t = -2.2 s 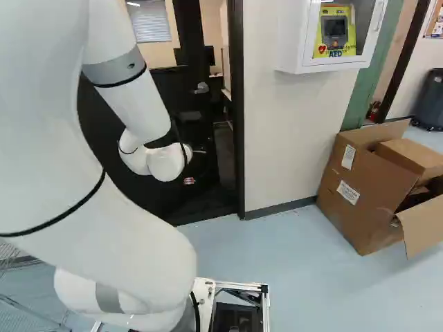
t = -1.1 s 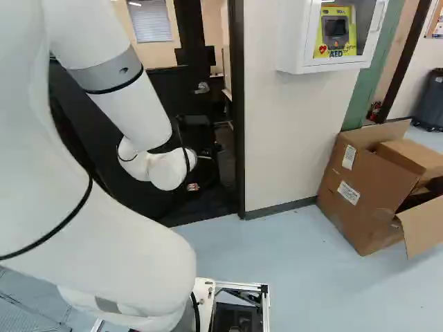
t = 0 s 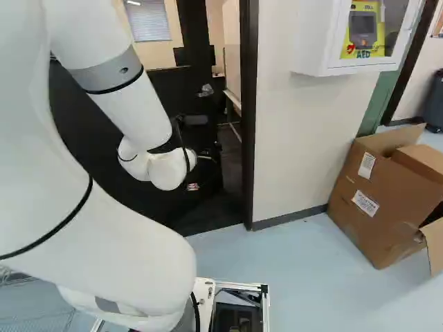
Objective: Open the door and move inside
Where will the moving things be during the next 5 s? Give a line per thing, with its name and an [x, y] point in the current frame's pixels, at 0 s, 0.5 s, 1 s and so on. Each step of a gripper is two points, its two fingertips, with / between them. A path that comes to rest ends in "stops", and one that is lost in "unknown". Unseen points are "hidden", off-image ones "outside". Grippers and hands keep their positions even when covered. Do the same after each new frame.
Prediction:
dark door with glass window: [148, 108] [159, 111] [168, 114] [173, 117] [173, 120] stops

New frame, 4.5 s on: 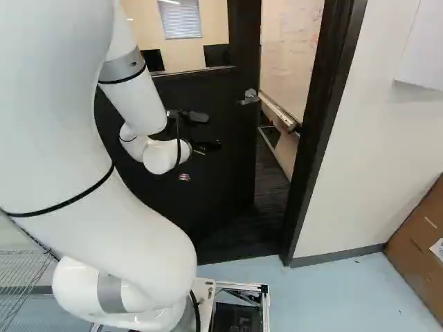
dark door with glass window: [173, 122] [173, 122] [173, 122] [173, 122] [173, 122] [173, 122] [172, 122] [168, 120] [163, 119] [157, 118] [150, 116]
black robot gripper: [221, 146]/[218, 142] [217, 147]/[215, 143] [216, 150]/[215, 145] [217, 151]/[215, 147] [214, 152]/[213, 147] [210, 148]/[208, 144] [201, 146]/[201, 141] [193, 144]/[192, 140] [185, 144]/[184, 139] [177, 142]/[176, 138] [170, 140]/[168, 136]

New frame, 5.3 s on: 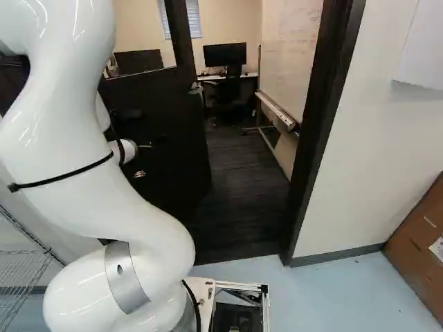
dark door with glass window: [145, 116] [139, 115] [133, 114] [126, 113] [121, 113] [117, 113] stops
black robot gripper: [167, 139]/[165, 135] [162, 135]/[159, 132] [155, 132]/[152, 128] [149, 129]/[146, 126] [148, 129]/[145, 126] [147, 128]/[144, 125] [163, 127]/[159, 124] [181, 126]/[178, 123] [194, 125]/[190, 122] [195, 126]/[190, 122] [203, 135]/[199, 131]

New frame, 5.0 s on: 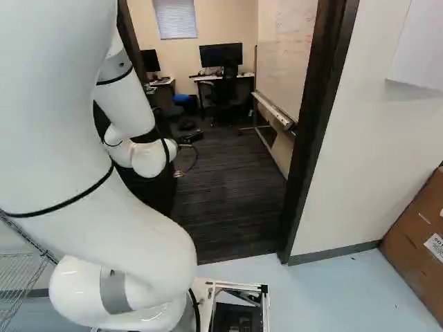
dark door with glass window: [118, 113] [118, 113] [118, 113] [118, 113] [118, 113] [117, 116] [111, 120] [100, 126] [89, 136] [80, 148] [75, 162]
black robot gripper: [203, 135]/[199, 131] [217, 147]/[213, 144] [222, 157]/[218, 152] [225, 161]/[221, 156] stops

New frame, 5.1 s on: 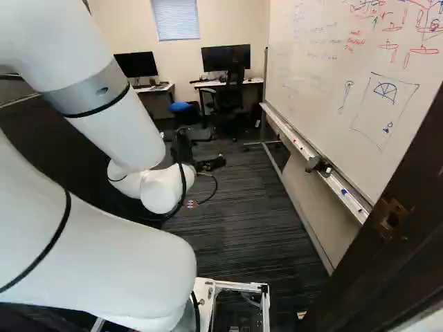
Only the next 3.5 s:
dark door with glass window: [75, 165] [72, 176] [68, 188] [62, 199] [51, 213] [36, 232] [23, 254] [21, 257]

